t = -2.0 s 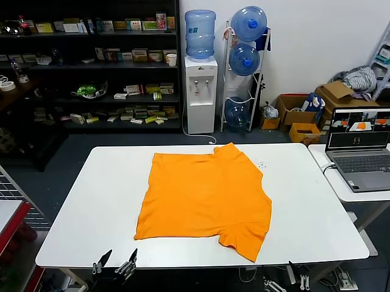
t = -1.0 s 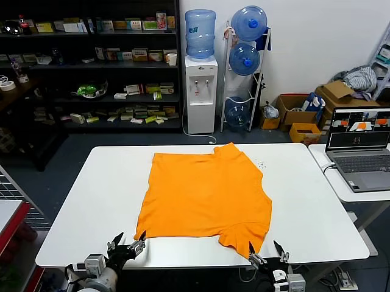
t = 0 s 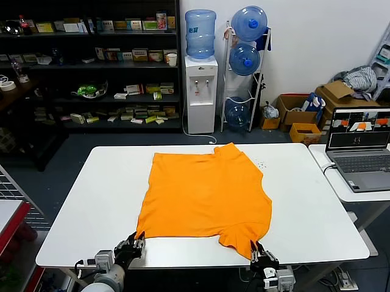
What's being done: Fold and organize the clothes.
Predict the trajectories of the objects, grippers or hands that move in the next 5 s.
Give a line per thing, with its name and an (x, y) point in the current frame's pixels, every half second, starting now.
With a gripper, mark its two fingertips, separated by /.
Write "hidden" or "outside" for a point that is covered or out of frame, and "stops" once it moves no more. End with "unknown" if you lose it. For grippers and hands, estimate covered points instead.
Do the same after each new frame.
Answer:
robot's left gripper: (139, 233)/(148, 232) (141, 234)/(143, 234) (143, 242)/(144, 242) (143, 226)/(145, 226) (144, 205)/(145, 205) (143, 198)/(146, 198) (134, 202)/(150, 201) (132, 215)/(154, 214) (134, 218)/(154, 217) (143, 218)/(150, 217) (144, 218)/(145, 217)
robot's right gripper: (253, 245)/(251, 245) (258, 245)/(256, 245) (263, 257)/(261, 257) (264, 229)/(262, 229) (254, 204)/(252, 204) (250, 197)/(243, 197) (267, 199)/(247, 199) (278, 217)/(255, 217) (275, 222)/(255, 223) (270, 224)/(263, 224) (271, 225)/(269, 225)

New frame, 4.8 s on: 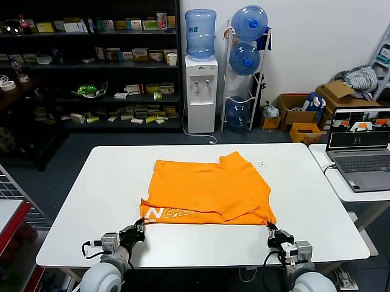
orange T-shirt: (208, 192) (208, 200) (210, 216) (210, 216) (210, 216) (210, 216) (210, 216) (210, 216) (210, 216) stops
robot's left gripper: (146, 218)/(147, 218) (139, 221)/(140, 221) (139, 243)/(141, 243) (130, 235)/(144, 234) (133, 191)/(154, 189) (147, 180)/(165, 179) (150, 181)/(168, 180) (154, 182)/(167, 182) (159, 181)/(162, 181) (155, 177)/(156, 177) (152, 182)/(153, 182)
robot's right gripper: (269, 224)/(267, 224) (276, 232)/(275, 232) (282, 252)/(279, 252) (295, 231)/(278, 231) (282, 187)/(261, 185) (263, 176)/(244, 175) (255, 178)/(238, 177) (246, 179)/(240, 179) (243, 178)/(242, 178) (248, 177)/(246, 177) (257, 187)/(256, 186)

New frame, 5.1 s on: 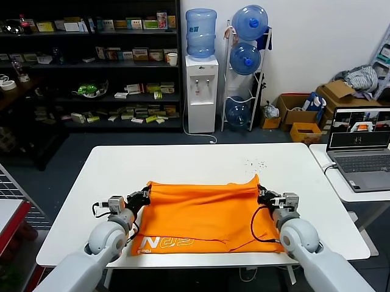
orange T-shirt: (208, 218) (208, 223) (209, 227) (210, 229) (210, 229) (210, 229) (211, 229) (206, 228) (176, 225) (123, 220) (132, 221)
robot's left gripper: (152, 184)/(153, 184) (154, 194)/(155, 195) (153, 204)/(155, 205) (153, 210)/(156, 210) (140, 216)/(155, 218) (139, 225)/(160, 227) (147, 227)/(156, 228) (152, 226)/(154, 226) (126, 214)/(128, 214) (60, 204)/(63, 204) (88, 207)/(90, 207)
robot's right gripper: (259, 189)/(258, 188) (265, 198)/(264, 198) (266, 207)/(265, 207) (269, 212)/(265, 212) (282, 214)/(264, 213) (287, 214)/(263, 214) (287, 215)/(264, 214) (287, 214)/(263, 213) (281, 208)/(258, 208) (275, 200)/(253, 201) (276, 204)/(253, 206)

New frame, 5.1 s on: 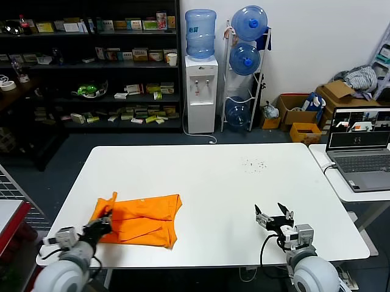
orange T-shirt: (136, 221) (146, 221) (146, 221) (149, 221) (149, 221) (149, 221) (149, 221) (149, 221) (137, 218) (107, 212) (78, 204)
robot's left gripper: (105, 210)/(107, 209) (156, 204)/(157, 204) (164, 204)/(171, 203) (130, 205)/(150, 204) (106, 209)/(126, 210) (109, 215)/(129, 217) (116, 215)/(130, 216) (124, 216)/(126, 216) (122, 209)/(123, 209) (95, 196)/(96, 196) (65, 183)/(66, 183)
robot's right gripper: (278, 206)/(255, 208) (289, 217)/(265, 217) (291, 220)/(267, 219) (287, 218)/(264, 218) (285, 218)/(261, 218) (284, 219)/(261, 218) (286, 219)/(263, 219) (285, 220)/(262, 220) (283, 217)/(259, 217) (280, 212)/(258, 213) (280, 210)/(258, 211)

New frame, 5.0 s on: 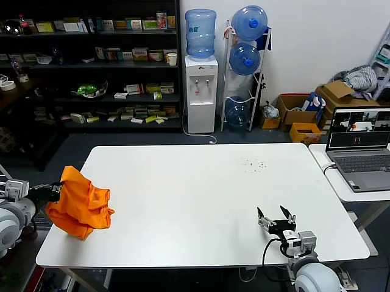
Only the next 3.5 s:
orange T-shirt: (78, 204) (96, 211) (169, 215) (186, 216) (193, 216) stops
robot's left gripper: (65, 183)/(66, 183) (99, 196)/(100, 196) (190, 208)/(191, 207) (219, 207)/(220, 207) (183, 183)/(194, 181) (107, 205)/(129, 203) (99, 211)/(123, 210) (99, 213)/(124, 213)
robot's right gripper: (280, 210)/(258, 211) (284, 208)/(261, 209) (298, 216)/(272, 215) (301, 220)/(275, 218) (296, 210)/(271, 210) (300, 208)/(274, 208) (302, 212)/(276, 213) (304, 213)/(278, 214)

